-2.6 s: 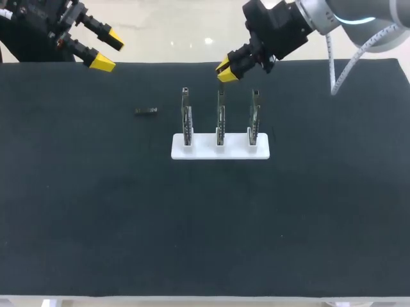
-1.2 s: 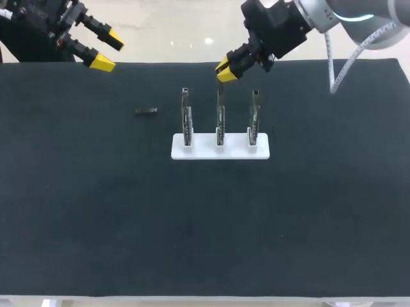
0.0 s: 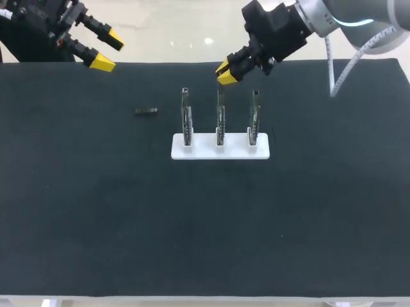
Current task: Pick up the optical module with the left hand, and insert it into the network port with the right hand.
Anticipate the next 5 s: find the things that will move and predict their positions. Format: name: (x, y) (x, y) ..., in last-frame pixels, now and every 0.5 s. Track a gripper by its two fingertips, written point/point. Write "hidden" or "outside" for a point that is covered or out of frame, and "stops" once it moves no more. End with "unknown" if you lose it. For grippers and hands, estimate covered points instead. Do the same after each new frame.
small metal optical module: (221, 85) (221, 96) stops
robot's left gripper: (123, 45)/(112, 70) (123, 45)/(112, 70) (123, 45)/(112, 70) (123, 45)/(112, 70) (123, 45)/(112, 70) (123, 45)/(112, 70) (123, 45)/(112, 70) (123, 45)/(112, 70) (123, 45)/(112, 70) (123, 45)/(112, 70) (110, 53)/(101, 77)
robot's right gripper: (220, 80)/(220, 76) (223, 78)/(220, 63) (220, 79)/(220, 79) (221, 85)/(221, 84) (220, 88)/(220, 88) (221, 86)/(221, 86) (238, 73)/(238, 72) (284, 63)/(284, 63) (308, 58)/(308, 57) (312, 69)/(306, 49) (313, 72)/(305, 46)

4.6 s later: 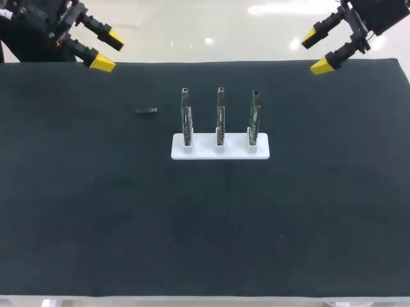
robot's left gripper: (123, 45)/(112, 70) (109, 54)/(101, 78) (113, 68)/(109, 92) (122, 82)/(116, 105) (128, 90)/(123, 111) (135, 98)/(131, 117) (139, 99)/(136, 119) (138, 98)/(135, 118) (140, 97)/(137, 117) (141, 101)/(138, 121) (141, 102)/(138, 123)

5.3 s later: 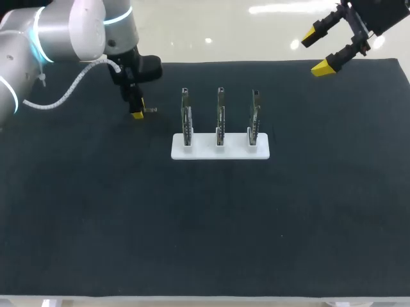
small metal optical module: (146, 111) (150, 109) (141, 81) (140, 75) (139, 69) (138, 64) (165, 63) (178, 61) (183, 60) (192, 60) (198, 60)
robot's left gripper: (141, 105)/(139, 120) (144, 107)/(142, 116) (137, 82)/(132, 90) (122, 64)/(115, 73) (115, 71)/(107, 79) (140, 68)/(132, 78) (171, 69)/(166, 80) (174, 65)/(171, 77) (192, 66)/(193, 78) (200, 64)/(202, 77) (197, 65)/(198, 77)

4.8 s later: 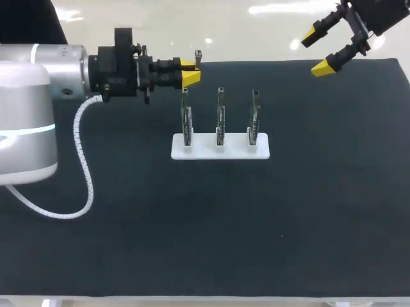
robot's right gripper: (314, 72)/(305, 46) (314, 72)/(305, 46) (314, 72)/(305, 46) (314, 72)/(304, 45) (275, 54)/(268, 29) (232, 48)/(232, 24) (212, 53)/(216, 30) (203, 59)/(207, 40) (204, 63)/(206, 50) (201, 61)/(203, 51) (197, 59)/(199, 51)

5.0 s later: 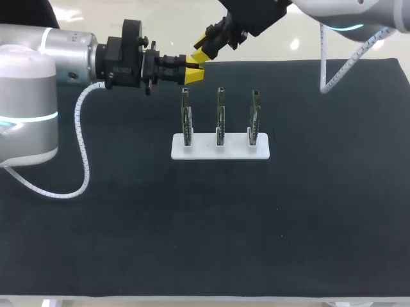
small metal optical module: (202, 59) (202, 60) (202, 61) (203, 61) (205, 62) (210, 62) (222, 62) (242, 67) (253, 74) (255, 78) (257, 79)
robot's left gripper: (203, 64)/(203, 76) (203, 64)/(203, 76) (203, 60)/(203, 81) (195, 58)/(196, 86) (160, 61)/(156, 89) (139, 57)/(129, 84) stops
robot's right gripper: (197, 59)/(199, 51) (199, 57)/(200, 52) (198, 57)/(199, 53) (199, 57)/(200, 53) (201, 57)/(203, 53) (205, 57)/(206, 53) (217, 58)/(217, 53) (241, 64)/(241, 59) (252, 70)/(251, 66) (253, 74)/(253, 70) (256, 76)/(256, 72)

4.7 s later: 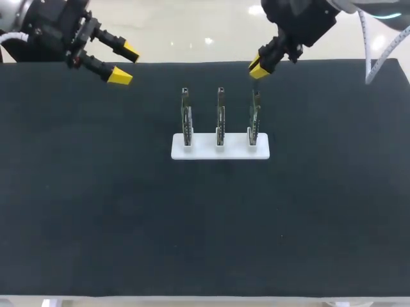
small metal optical module: (256, 79) (257, 80) (257, 81) (257, 83) (257, 84) (257, 85) (257, 87) (256, 90) (255, 95) stops
robot's right gripper: (254, 75)/(254, 71) (257, 76)/(256, 72) (255, 77)/(254, 73) (254, 79)/(254, 75) (257, 77)/(255, 61) (256, 67)/(256, 65) (256, 73)/(256, 73) (255, 80)/(255, 80) (253, 87)/(253, 86) (253, 88)/(253, 88) (256, 78)/(256, 77)

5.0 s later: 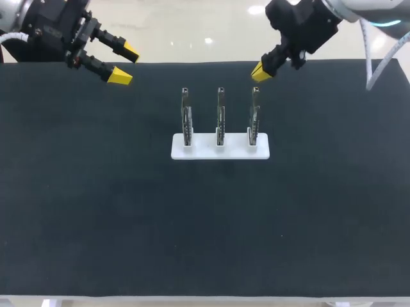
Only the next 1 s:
robot's right gripper: (256, 78)/(256, 77) (273, 66)/(273, 65) (307, 54)/(307, 54)

